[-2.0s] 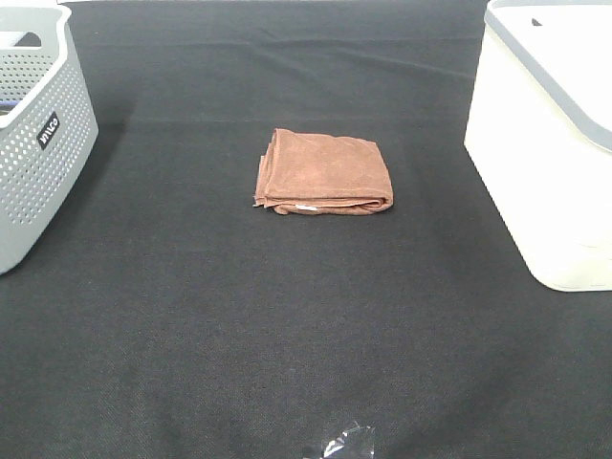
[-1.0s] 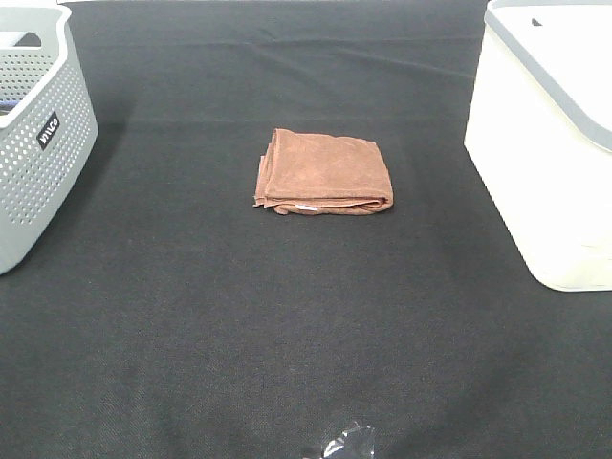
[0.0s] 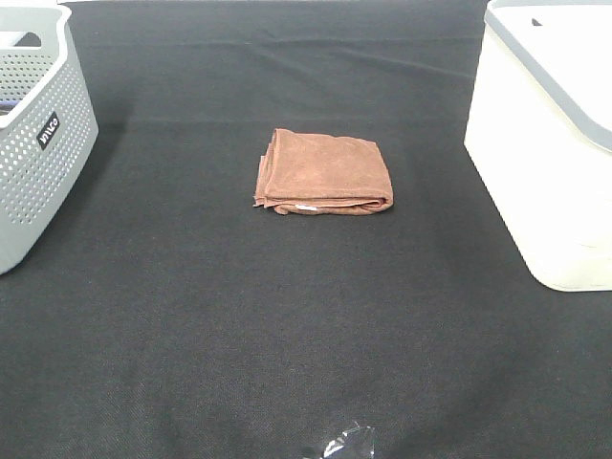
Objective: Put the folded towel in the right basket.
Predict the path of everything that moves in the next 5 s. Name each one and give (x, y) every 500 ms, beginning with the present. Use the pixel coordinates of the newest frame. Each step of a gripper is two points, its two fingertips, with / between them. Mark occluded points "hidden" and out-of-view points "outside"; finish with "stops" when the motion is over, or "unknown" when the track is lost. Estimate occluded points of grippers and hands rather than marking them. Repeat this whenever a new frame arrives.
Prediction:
black robot gripper: outside outside outside outside outside outside outside (375, 36)/(466, 64) (344, 99)/(423, 122) (359, 112)/(435, 136) (375, 126)/(447, 149)

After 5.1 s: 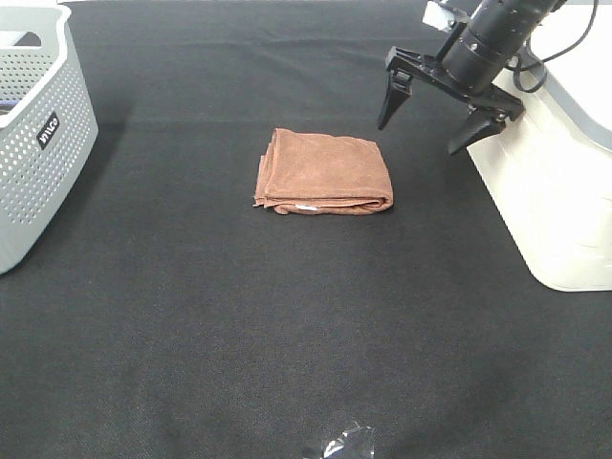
folded brown towel: (324, 172) (324, 172) (324, 172) (324, 172) (324, 172) (319, 173) (298, 176) (304, 159) (392, 115) (541, 57) (607, 84)
black robot gripper: (380, 129)/(450, 153) (372, 126)/(440, 153) (362, 152)/(422, 178) (350, 150)/(407, 175) (343, 153)/(398, 179) (315, 152)/(374, 174) (283, 165)/(330, 180) (296, 150)/(318, 152) outside outside outside

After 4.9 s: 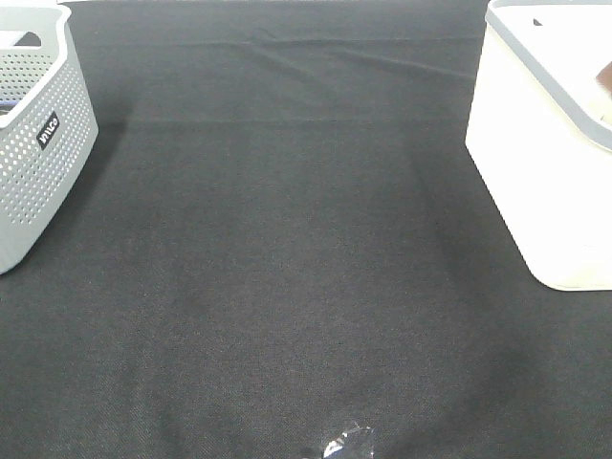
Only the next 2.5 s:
folded brown towel: (608, 78) (603, 99) hidden hidden hidden hidden

